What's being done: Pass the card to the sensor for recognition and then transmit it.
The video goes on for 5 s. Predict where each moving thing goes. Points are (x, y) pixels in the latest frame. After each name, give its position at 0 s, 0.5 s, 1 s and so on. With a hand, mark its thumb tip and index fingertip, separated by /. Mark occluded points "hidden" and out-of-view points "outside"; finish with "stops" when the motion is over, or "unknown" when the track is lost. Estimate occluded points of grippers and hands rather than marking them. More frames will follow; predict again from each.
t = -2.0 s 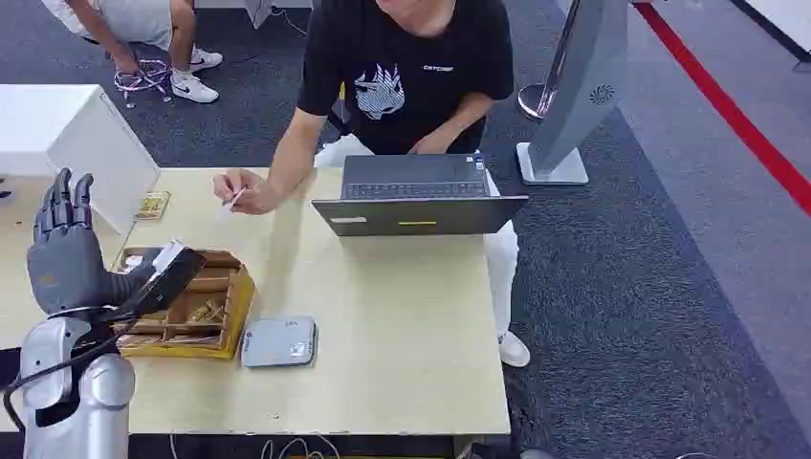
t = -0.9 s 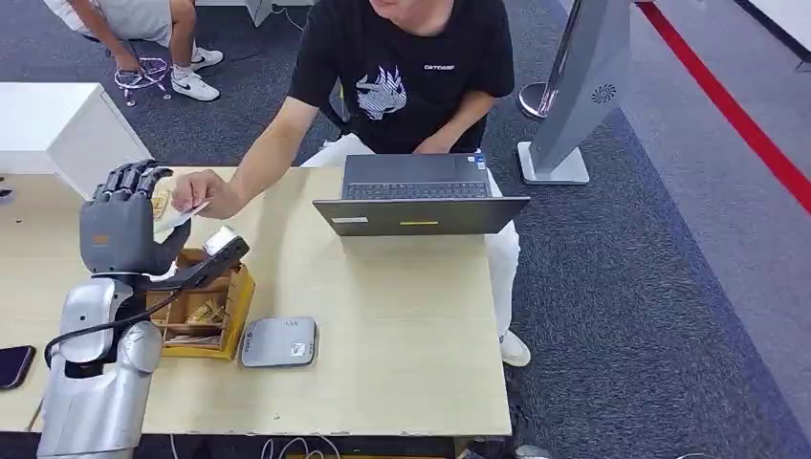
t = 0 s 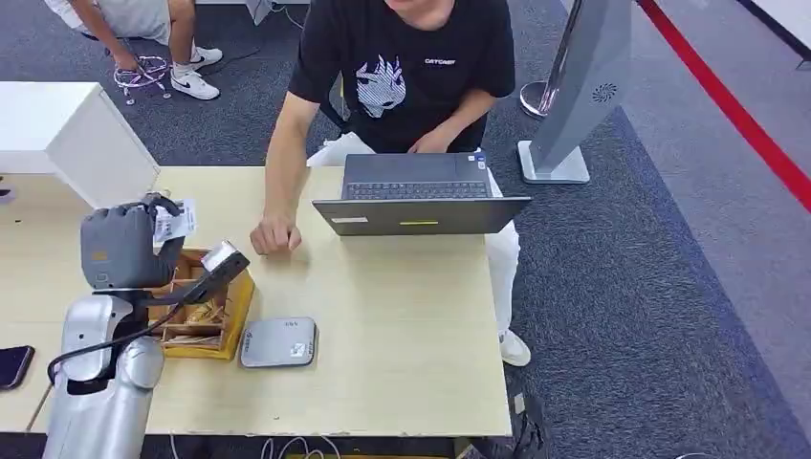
white ID card: (175, 219) (212, 303) (219, 342) (221, 348) (229, 335) (237, 318) (240, 336) (243, 353) (242, 351) (190, 301) (130, 241)
yellow compartment box: (181, 302) (181, 302) (175, 302) (165, 301) (156, 300) stops
gold printed card: hidden (137, 341) (130, 341) (121, 341) (111, 341) stops
robot hand: (180, 231)/(177, 209) (212, 320)/(214, 293) (223, 354)/(227, 335) (220, 358)/(224, 339) (227, 346)/(230, 327) (237, 331)/(239, 311) (238, 347)/(242, 328) (238, 363)/(244, 345) (236, 361)/(243, 342) (184, 313)/(189, 291) (117, 254)/(108, 222)
human hand on the left: (291, 246)/(279, 249) (278, 251)/(267, 252) (238, 261)/(201, 251) (229, 261)/(190, 249) (220, 260)/(180, 246) (210, 259)/(170, 243) (210, 258)/(170, 243) (210, 258)/(171, 242) (211, 257)/(172, 242) (177, 232)/(146, 231) (131, 202)/(114, 220)

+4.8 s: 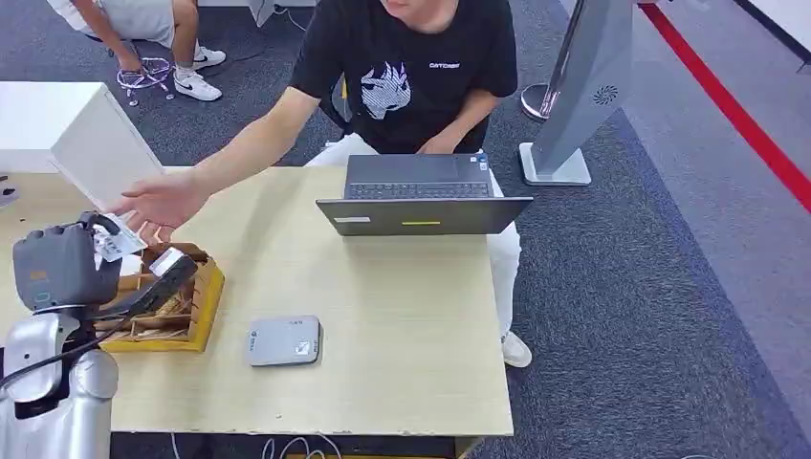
white ID card: (120, 237) (145, 246) (170, 256) (212, 206) (255, 212) (267, 229) stops
yellow compartment box: (151, 297) (153, 297) (155, 298) (179, 299) stops
gold printed card: (105, 337) (108, 337) (111, 337) hidden hidden (143, 340) stops
robot hand: (115, 251)/(117, 229) (119, 258)/(96, 212) (122, 265)/(75, 194) (178, 355)/(164, 278) (194, 387)/(194, 311) (180, 377)/(178, 305) (173, 368)/(167, 298) (169, 361)/(158, 292) (172, 359)/(162, 287) (165, 360)/(155, 289) (157, 364)/(145, 292)
human hand on the left: (124, 194)/(108, 213) (142, 215)/(124, 230) (160, 235)/(140, 246) (205, 200)/(195, 198) (241, 210)/(231, 216) (247, 223)/(244, 234) stops

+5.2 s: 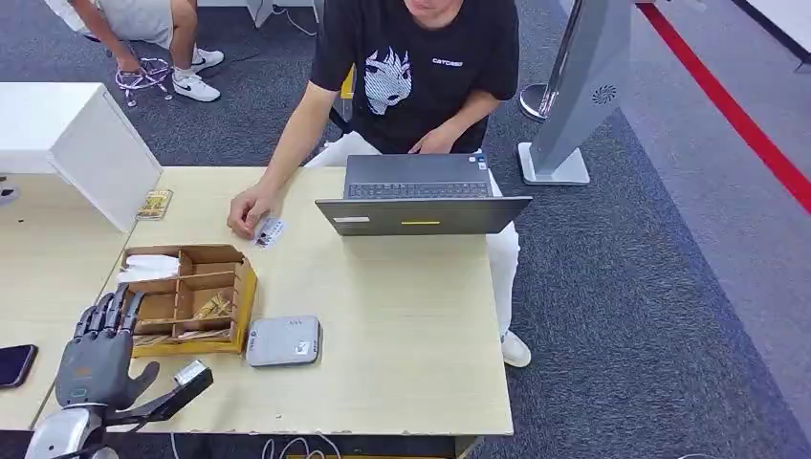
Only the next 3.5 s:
gold printed card: (143, 340) (143, 340) (143, 340) (143, 339) (107, 300) (53, 233) (54, 212) (58, 201)
robot hand: (155, 365)/(141, 293) (151, 366)/(138, 294) (146, 355)/(148, 337) (139, 346)/(143, 337) (113, 305)/(117, 296) (69, 237)/(73, 227) (57, 217)/(62, 206) (60, 214)/(56, 188)
human hand on the left: (250, 226)/(250, 237) (238, 219)/(224, 227) (208, 242)/(176, 257) (208, 242)/(176, 259) (209, 241)/(175, 258) (193, 231)/(154, 243) (149, 211)/(98, 212) (137, 204)/(84, 198)

